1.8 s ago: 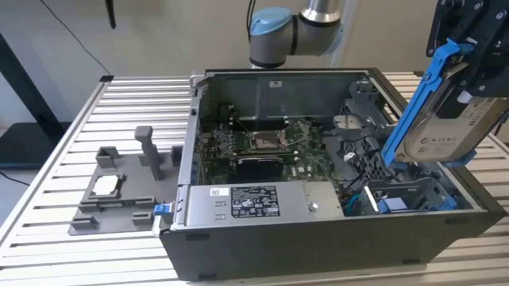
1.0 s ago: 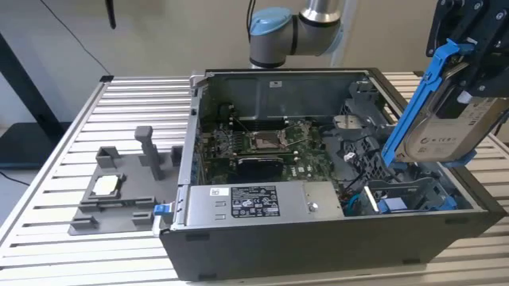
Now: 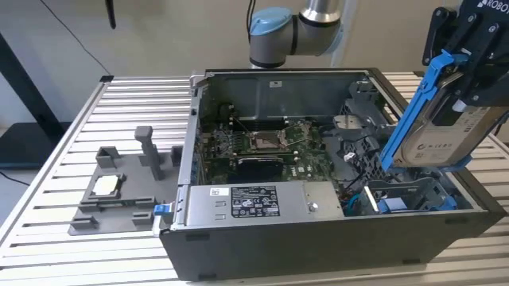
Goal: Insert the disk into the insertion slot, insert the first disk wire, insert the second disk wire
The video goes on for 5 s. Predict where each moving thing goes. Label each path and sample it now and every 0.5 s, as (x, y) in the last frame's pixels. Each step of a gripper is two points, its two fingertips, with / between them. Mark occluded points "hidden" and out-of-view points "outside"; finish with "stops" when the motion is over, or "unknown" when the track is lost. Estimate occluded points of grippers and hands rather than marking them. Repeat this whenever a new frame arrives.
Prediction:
hard disk in blue caddy: (452, 118) (449, 122) (446, 127) (443, 132) (441, 137) (438, 141) (435, 145) (434, 148) (433, 150) (432, 151) (431, 153)
gripper: (429, 110)/(441, 122) (428, 115)/(440, 127) (425, 120)/(436, 133) (421, 126)/(433, 138) (419, 130)/(430, 142) (417, 134)/(428, 147) (415, 138)/(426, 150) (414, 141)/(424, 153) (414, 143)/(424, 155) stops

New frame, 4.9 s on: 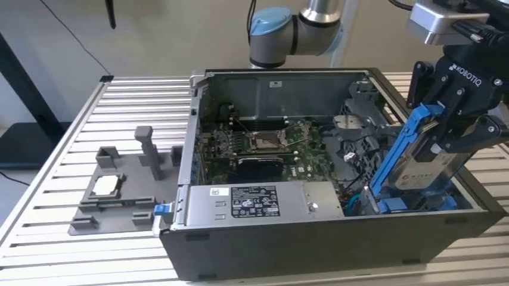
hard disk in blue caddy: (431, 153) (429, 156) (427, 159) (424, 164) (421, 168) (418, 173) (415, 177) (413, 179) (411, 182) (409, 185) (400, 197)
gripper: (412, 145)/(422, 158) (410, 148)/(420, 160) (408, 151)/(417, 164) (405, 156)/(414, 168) (402, 160)/(411, 172) (400, 164)/(408, 177) (397, 168)/(405, 181) (394, 172)/(402, 185) (393, 174)/(401, 186) (393, 174)/(401, 186) (391, 170)/(404, 190)

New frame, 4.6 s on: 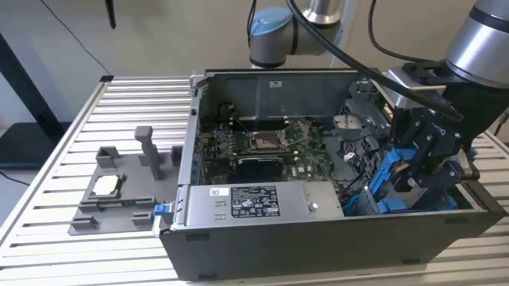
hard disk in blue caddy: (409, 186) (397, 200) (391, 209) stops
gripper: (393, 174)/(401, 187) (391, 170)/(404, 190) (390, 167)/(405, 189) (393, 161)/(408, 184) (395, 157)/(411, 180) (398, 153)/(413, 176) (400, 149)/(416, 171) (403, 144)/(419, 166) (402, 140)/(417, 161) (401, 138)/(416, 159) (406, 137)/(422, 158)

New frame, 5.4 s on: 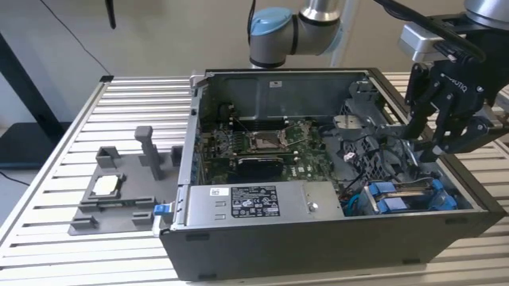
gripper: (409, 137)/(425, 158) (411, 137)/(427, 158) (412, 137)/(428, 158) (414, 137)/(430, 157) (416, 137)/(433, 157) (416, 137)/(433, 157) (416, 137)/(433, 157) (420, 143)/(428, 152) stops

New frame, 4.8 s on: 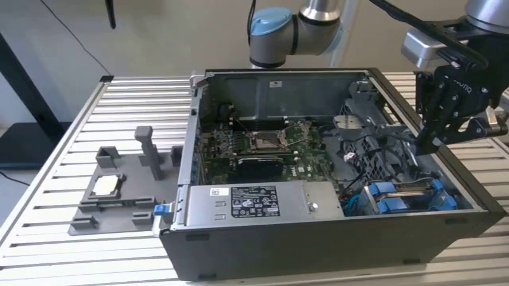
gripper: (422, 145)/(426, 150) (422, 147)/(425, 151) (423, 148)/(427, 153) (423, 150)/(426, 155) (420, 152)/(424, 156) (421, 155)/(425, 159) (421, 160)/(424, 164) (420, 164)/(424, 169) (422, 169)/(425, 174) (420, 173)/(424, 178) (419, 175)/(423, 180)

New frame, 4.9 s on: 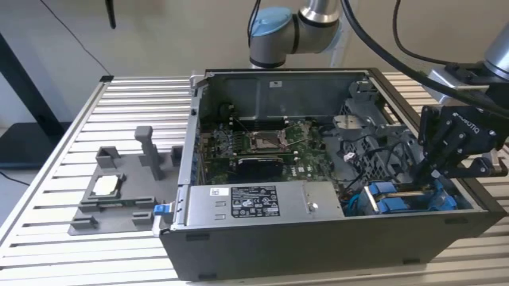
gripper: (419, 175)/(423, 180) (419, 175)/(423, 180) (419, 175)/(423, 180) (418, 177)/(422, 182) (417, 179)/(420, 184) (417, 179)/(420, 184) (416, 176)/(422, 185) (422, 167)/(429, 176) (427, 161)/(434, 170) (429, 157)/(436, 165) (429, 154)/(436, 163)

